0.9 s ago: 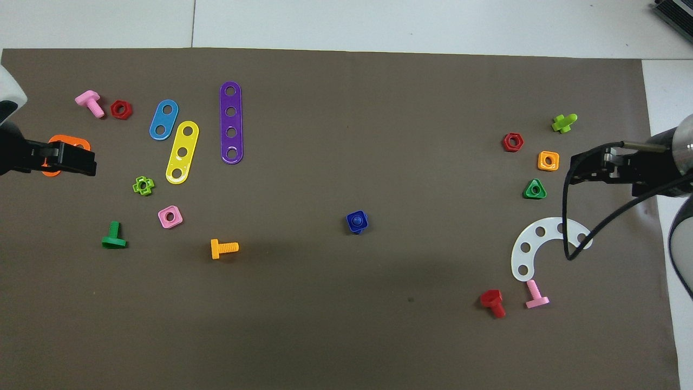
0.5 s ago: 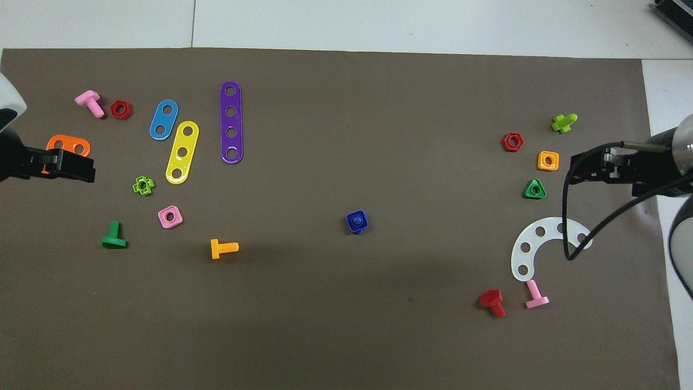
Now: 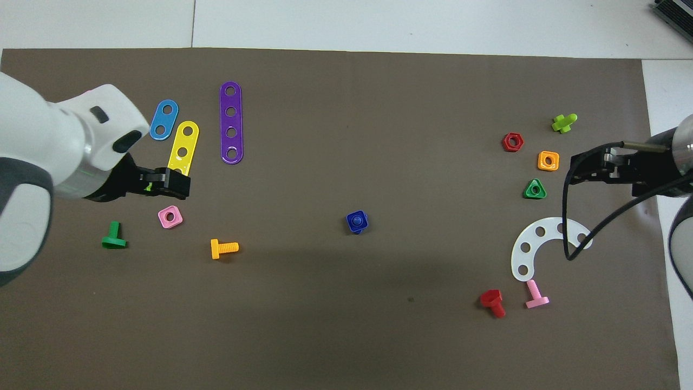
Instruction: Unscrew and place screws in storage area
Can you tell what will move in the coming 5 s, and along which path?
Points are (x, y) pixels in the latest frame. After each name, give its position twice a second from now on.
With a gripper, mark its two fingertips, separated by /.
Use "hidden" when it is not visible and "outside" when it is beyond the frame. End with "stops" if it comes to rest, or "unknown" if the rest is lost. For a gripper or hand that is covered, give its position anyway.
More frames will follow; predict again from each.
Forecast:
blue square nut: (357, 221) (357, 221) (357, 221) (357, 221) hidden hidden hidden (310, 182) (271, 183) (243, 188) (230, 194)
robot's left gripper: (178, 191)/(122, 188) (307, 178)/(261, 186) (362, 191)/(325, 199) (372, 204)/(340, 209) (372, 217)/(345, 220) (367, 217)/(349, 220) (367, 212)/(349, 215) (347, 187)/(327, 192) (273, 179)/(252, 180) (244, 187)/(225, 184) (238, 196)/(221, 192)
robot's right gripper: (633, 188)/(573, 177) (633, 188)/(573, 177) (633, 188)/(573, 177) (633, 188)/(573, 177) (633, 188)/(573, 177) (633, 188)/(573, 177) (634, 188)/(574, 177) (635, 185)/(575, 174) (546, 178)/(492, 171) (409, 192)/(364, 186) (375, 196)/(335, 193)

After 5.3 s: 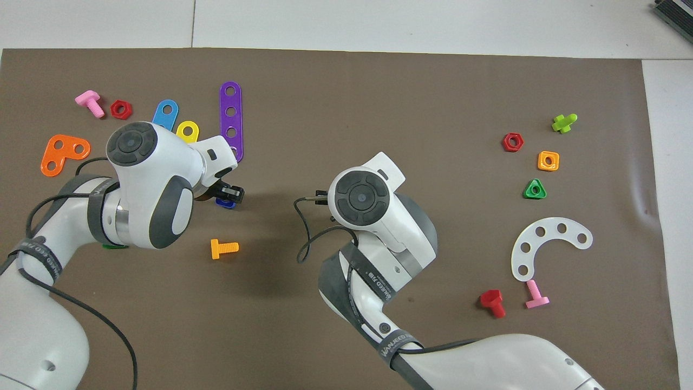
blue triangular-head screw: hidden hidden hidden hidden (474, 172) (489, 180) stops
robot's left gripper: (237, 196)/(206, 188) (211, 190)/(176, 180) (140, 195)/(101, 186) (86, 201)/(37, 198) (62, 196)/(2, 194) (62, 198)/(3, 196) (63, 199)/(4, 196) (74, 198)/(17, 196) (78, 200)/(21, 198) (79, 206)/(21, 204) (77, 207)/(19, 205)
robot's right gripper: (373, 204)/(338, 203) (372, 213)/(351, 212) (373, 206)/(365, 205) (450, 166)/(442, 165) (497, 166)/(489, 165) (502, 175)/(489, 174) (522, 166)/(487, 161) (570, 156)/(524, 148) (631, 154)/(572, 143) (646, 176)/(585, 164) (645, 178)/(585, 166)

